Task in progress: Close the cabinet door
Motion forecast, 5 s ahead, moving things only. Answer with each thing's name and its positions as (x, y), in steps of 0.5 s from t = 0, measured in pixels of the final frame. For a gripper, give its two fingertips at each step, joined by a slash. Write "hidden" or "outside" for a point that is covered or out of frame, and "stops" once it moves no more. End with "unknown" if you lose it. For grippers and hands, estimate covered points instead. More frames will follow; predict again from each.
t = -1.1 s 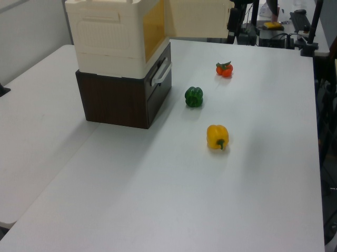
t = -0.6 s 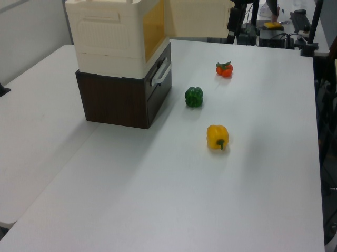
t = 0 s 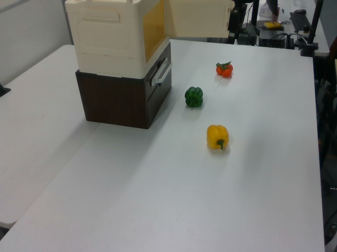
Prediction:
cream cabinet door: (200, 16) (200, 16) (200, 16) (200, 16) (200, 17) (200, 17) (198, 20) (185, 25) (168, 29) (159, 29) (156, 28)
gripper: (236, 38)/(232, 44) (236, 38)/(236, 38) (249, 25)/(249, 25) (248, 15)/(248, 15) (227, 10)/(227, 10) (218, 11)/(218, 11) (206, 17)/(206, 17) (189, 24)/(189, 24) (172, 32)/(172, 31) (161, 28)/(160, 28) (160, 27)/(160, 27)

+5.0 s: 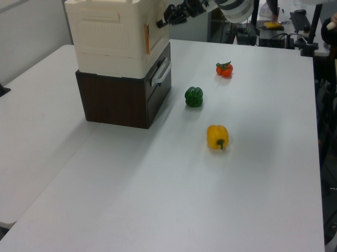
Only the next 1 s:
gripper: (159, 27)/(159, 27) (187, 31)/(186, 30) (236, 34)/(233, 38)

